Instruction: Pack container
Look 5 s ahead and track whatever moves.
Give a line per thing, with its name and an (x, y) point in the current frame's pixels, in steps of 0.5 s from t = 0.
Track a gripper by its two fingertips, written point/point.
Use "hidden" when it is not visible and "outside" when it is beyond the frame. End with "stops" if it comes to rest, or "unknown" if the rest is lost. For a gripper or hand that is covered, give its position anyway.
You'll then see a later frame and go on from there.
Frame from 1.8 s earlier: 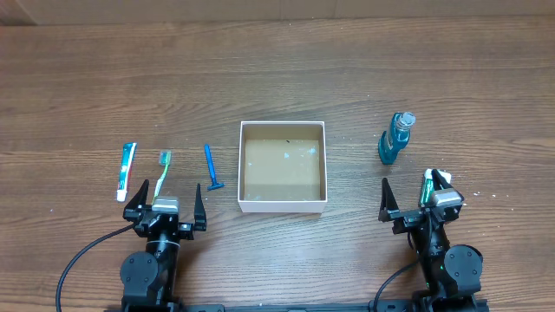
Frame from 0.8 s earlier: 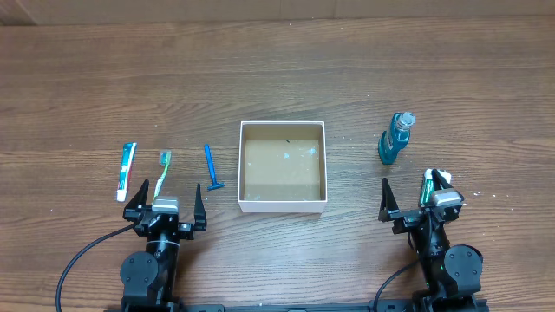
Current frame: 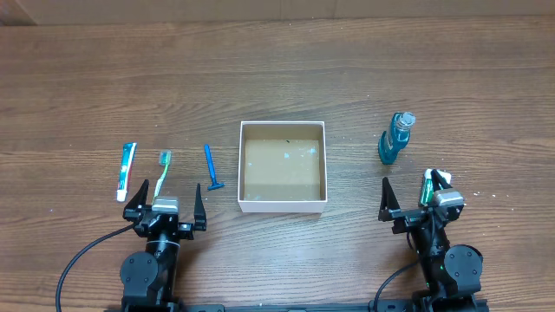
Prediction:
blue mouthwash bottle: (396, 138) (396, 138) (396, 138) (396, 138) (396, 138) (396, 138) (395, 138) (393, 126) (358, 126) (302, 137) (268, 145)
robot's left gripper: (149, 182)/(197, 185) (142, 185)/(191, 183) (133, 177)/(185, 173) (143, 176)/(193, 173) stops
robot's right gripper: (385, 179)/(431, 172) (387, 176)/(430, 173) (386, 118)/(433, 121) (388, 103)/(437, 105) (376, 125)/(419, 130) (382, 131)/(408, 133) (388, 131)/(404, 133) (390, 130)/(405, 131) (320, 117)/(338, 114) (266, 136)/(281, 134) (260, 141)/(282, 138)

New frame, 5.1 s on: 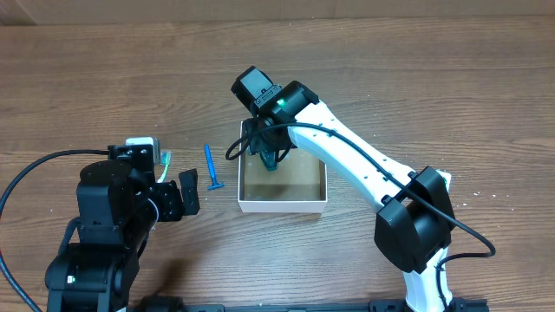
green soap packet: (435, 190) (435, 190) (435, 190) (435, 190) (435, 190) (436, 177) (437, 155) (389, 141) (311, 148) (303, 157) (302, 156)
robot's right gripper: (256, 143)/(285, 138) (292, 78)/(344, 79) (463, 124)/(511, 157) (423, 179)/(460, 200) (421, 183)/(454, 202) (429, 187)/(450, 198) (431, 187)/(449, 198) (364, 107)/(387, 109) (300, 146)/(320, 145) (295, 149)/(318, 149) (320, 105)/(369, 110)

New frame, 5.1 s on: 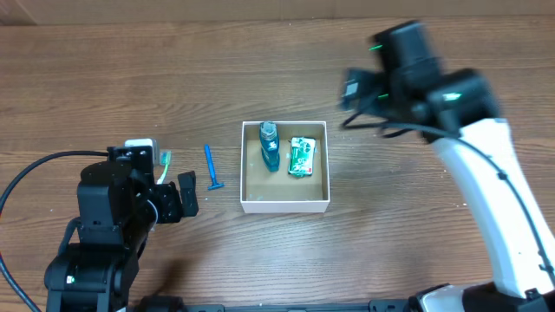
blue razor: (212, 168) (212, 168) (212, 168) (212, 168) (212, 169) (217, 157) (247, 153) (279, 175) (274, 177) (270, 180) (270, 180)
robot's left gripper: (141, 179)/(192, 175) (151, 174)/(198, 167) (189, 151)/(228, 145) (194, 166)/(232, 157) (208, 167)/(218, 165) (210, 175)/(212, 175) (269, 149)/(270, 150) (274, 171)/(278, 175) (233, 142)/(276, 169) (129, 181)/(173, 167) (145, 192)/(183, 181)
robot's right gripper: (355, 91)/(404, 102) (427, 140)/(473, 165) (407, 164)/(451, 184) stops

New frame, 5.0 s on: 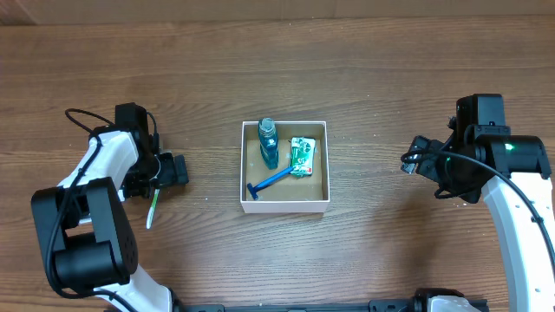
green toothbrush: (158, 188) (160, 189) (192, 161) (211, 144) hidden (290, 189) stops
toothpaste tube: (126, 172) (126, 172) hidden hidden (126, 172) hidden hidden (126, 172) (127, 173) (128, 175) (202, 172)
robot's left gripper: (145, 192)/(183, 181) (158, 190)/(166, 188) (162, 191)/(164, 191) (259, 148)/(261, 149) (283, 168)/(288, 174) (186, 125)/(237, 144) (85, 179)/(128, 158) (106, 192)/(143, 173) (111, 180)/(147, 165) (129, 179)/(132, 178) (163, 131)/(166, 131)

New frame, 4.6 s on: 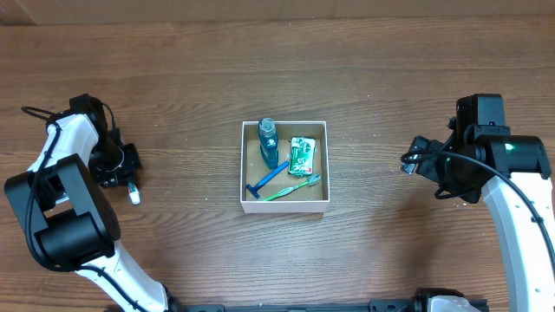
toothpaste tube: (128, 175) (220, 172) (292, 173) (289, 187) stops
robot's left gripper: (130, 182)/(133, 181) (205, 129)/(207, 130) (286, 169)/(288, 171) (254, 140)/(286, 169) (103, 112)/(157, 104) (105, 125)/(157, 115) (107, 210)/(162, 199) (111, 233)/(165, 220) (114, 239)/(167, 226) stops
robot's right gripper: (407, 164)/(451, 184) (407, 163)/(450, 182) (407, 162)/(450, 182) (407, 159)/(450, 178) (379, 116)/(421, 126) (383, 105)/(427, 115) (398, 174)/(442, 184) (398, 179)/(442, 190) (410, 187)/(456, 195) (393, 175)/(439, 171) (390, 177)/(436, 173)

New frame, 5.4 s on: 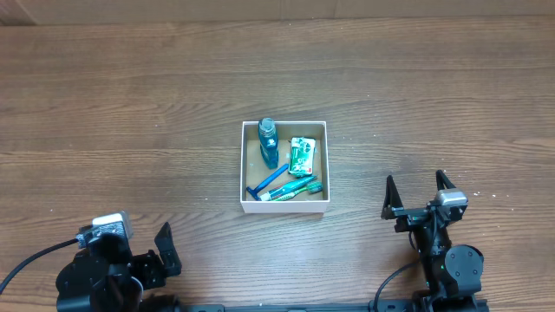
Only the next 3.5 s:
robot's left gripper: (114, 239)/(167, 226) (130, 204)/(179, 197) (134, 184)/(182, 183) stops

